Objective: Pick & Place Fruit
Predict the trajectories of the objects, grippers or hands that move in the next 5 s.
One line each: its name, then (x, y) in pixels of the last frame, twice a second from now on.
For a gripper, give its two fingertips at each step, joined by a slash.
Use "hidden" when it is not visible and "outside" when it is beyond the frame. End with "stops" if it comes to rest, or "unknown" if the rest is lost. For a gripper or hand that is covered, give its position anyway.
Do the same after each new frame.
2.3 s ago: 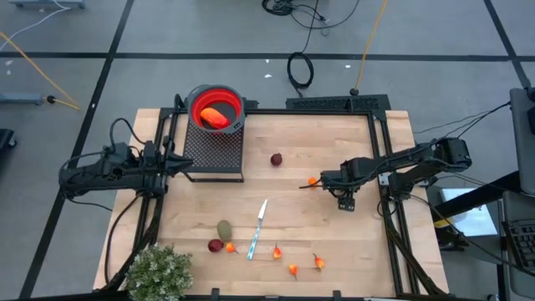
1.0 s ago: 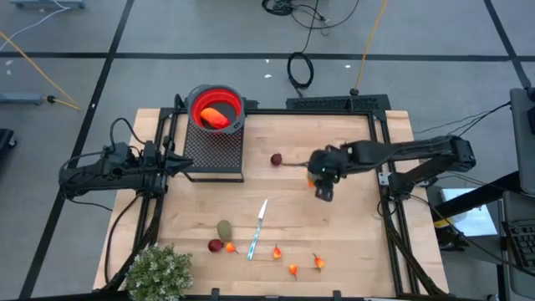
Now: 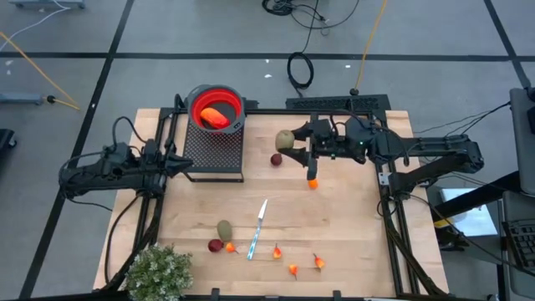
brown kiwi: (285, 140) (278, 145) (272, 150) (271, 151) (271, 154) (271, 154) (271, 153) (272, 152) (271, 152) (268, 149) (259, 134)
robot's left gripper: (194, 162)/(193, 163) (200, 154)/(200, 155) (218, 148)/(216, 153) (239, 138)/(235, 148) (263, 140)/(263, 157) (274, 143)/(274, 161) (274, 145)/(274, 162) (274, 148)/(274, 160) (274, 149)/(274, 161) (270, 138)/(271, 151) (259, 121)/(261, 128)
robot's right gripper: (279, 148)/(281, 136) (273, 153)/(274, 140) (267, 157)/(268, 144) (267, 158)/(268, 144) (267, 162)/(268, 149) (267, 163)/(268, 150) (267, 162)/(268, 149) (267, 160)/(268, 148) (267, 164)/(269, 149) (274, 171)/(276, 156) (282, 164)/(283, 158)

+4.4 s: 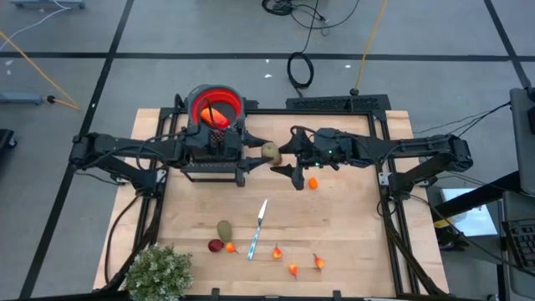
brown kiwi: (270, 151) (261, 137) (253, 129) (247, 131) (245, 130) (242, 126) (241, 120) (240, 115) (239, 109) (231, 97) (227, 92)
robot's left gripper: (272, 143)/(272, 156) (261, 123)/(262, 131) (255, 120)/(256, 122) (251, 123)/(246, 125) (249, 122)/(244, 124) (247, 117)/(240, 119) (243, 114)/(235, 116) (251, 114)/(250, 119) (238, 100)/(243, 103) (230, 87)/(237, 93) (230, 88)/(236, 95)
robot's right gripper: (271, 169)/(274, 153) (281, 166)/(283, 158) (293, 153)/(293, 152) (314, 148)/(314, 148) (314, 166)/(314, 166) (325, 165)/(325, 165) (331, 168)/(331, 168) stops

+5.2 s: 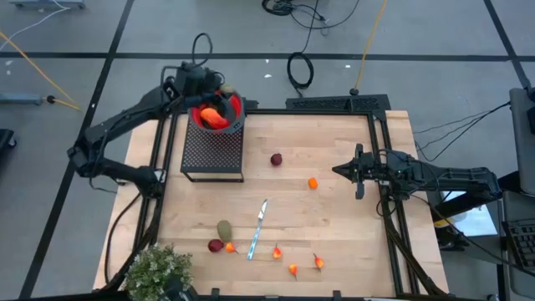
brown kiwi: (227, 92) (227, 95) (228, 100) (228, 102) (229, 102) (228, 103) (224, 105) stops
robot's left gripper: (225, 86)/(232, 93) (227, 92)/(231, 101) (230, 98)/(235, 106) (230, 101)/(236, 108) (231, 100)/(236, 107) (230, 99)/(237, 108) (220, 89)/(230, 99) (219, 97)/(225, 104) (222, 113)/(224, 117) (227, 135)/(227, 135) (223, 168)/(223, 168)

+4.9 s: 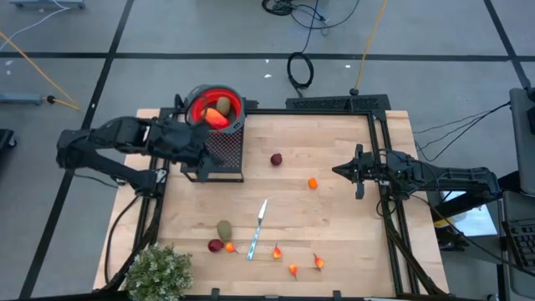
robot's left gripper: (225, 162)/(225, 162) (224, 183)/(224, 184) (234, 202)/(234, 202) (236, 215)/(237, 216) (236, 221)/(237, 221) (225, 218)/(233, 219) (211, 225)/(230, 223) (213, 229)/(234, 225) (215, 231)/(236, 229) (215, 232)/(236, 230) (215, 229)/(227, 228)
robot's right gripper: (332, 170)/(332, 170) (332, 170)/(332, 170) (335, 164)/(335, 164) (338, 181)/(338, 181) stops

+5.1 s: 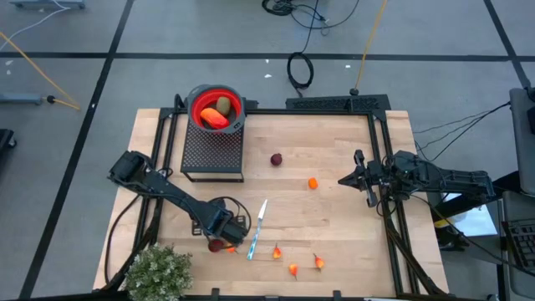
brown kiwi: hidden hidden (256, 206) (265, 208) (251, 222) (244, 227) (224, 191) (224, 168) (238, 165) (252, 162) (224, 125)
robot's left gripper: (216, 228)/(226, 228) (218, 219)/(228, 220) (253, 200)/(260, 209) (273, 200)/(274, 214) (256, 216)/(249, 237) (250, 222)/(242, 243) (228, 182)/(218, 202) (228, 157)/(221, 173) (252, 158)/(259, 166) (255, 156)/(262, 162) (227, 123)/(235, 126)

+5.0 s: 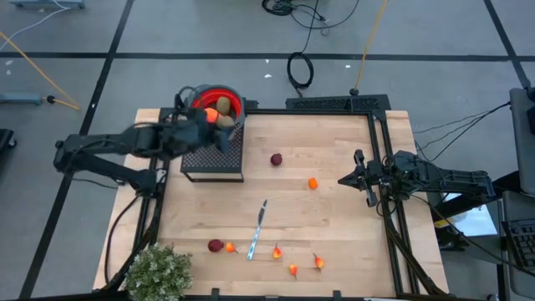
brown kiwi: (224, 125) (213, 100) (211, 95) (212, 94) (213, 95) (211, 100) stops
robot's left gripper: (227, 123)/(235, 126) (214, 98)/(223, 101) (212, 95)/(221, 97) (211, 91)/(220, 95) (212, 91)/(220, 97) (207, 96)/(215, 103) (208, 95)/(217, 104) (206, 91)/(217, 103) (201, 88)/(213, 98) (221, 104)/(224, 111) (225, 125)/(225, 128)

